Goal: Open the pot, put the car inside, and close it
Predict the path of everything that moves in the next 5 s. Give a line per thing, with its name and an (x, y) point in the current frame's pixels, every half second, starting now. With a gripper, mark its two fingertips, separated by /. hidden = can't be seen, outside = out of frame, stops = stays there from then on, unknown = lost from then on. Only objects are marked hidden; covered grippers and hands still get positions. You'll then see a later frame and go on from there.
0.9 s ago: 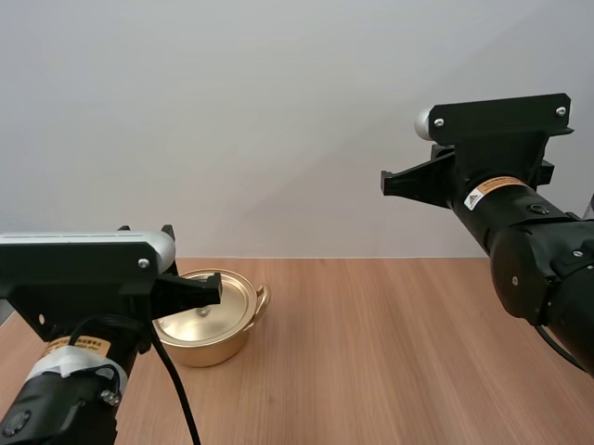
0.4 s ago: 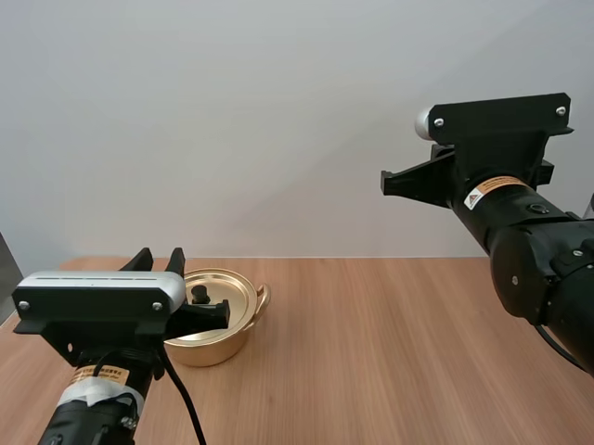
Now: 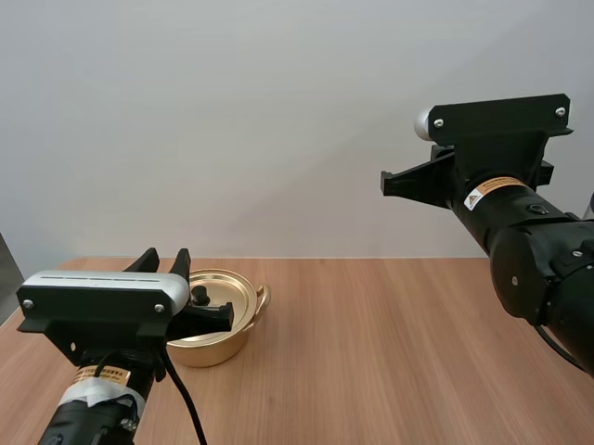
robot's left gripper: (158, 257)/(190, 258) (176, 294)/(206, 300) (165, 313)/(198, 318) (164, 318)/(199, 317) stops
robot's right gripper: (441, 152)/(441, 152) (441, 152)/(441, 152) (441, 152)/(441, 152) (441, 152)/(441, 152) (441, 152)/(441, 152) (443, 185)/(443, 185) (442, 289)/(442, 289) (435, 331)/(435, 331) stops

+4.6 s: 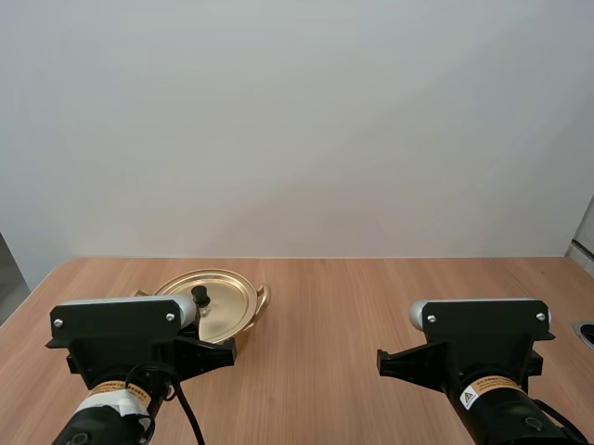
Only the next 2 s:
robot's left gripper: (164, 316)/(199, 315) (177, 318)/(187, 318) (182, 311)/(182, 311) stops

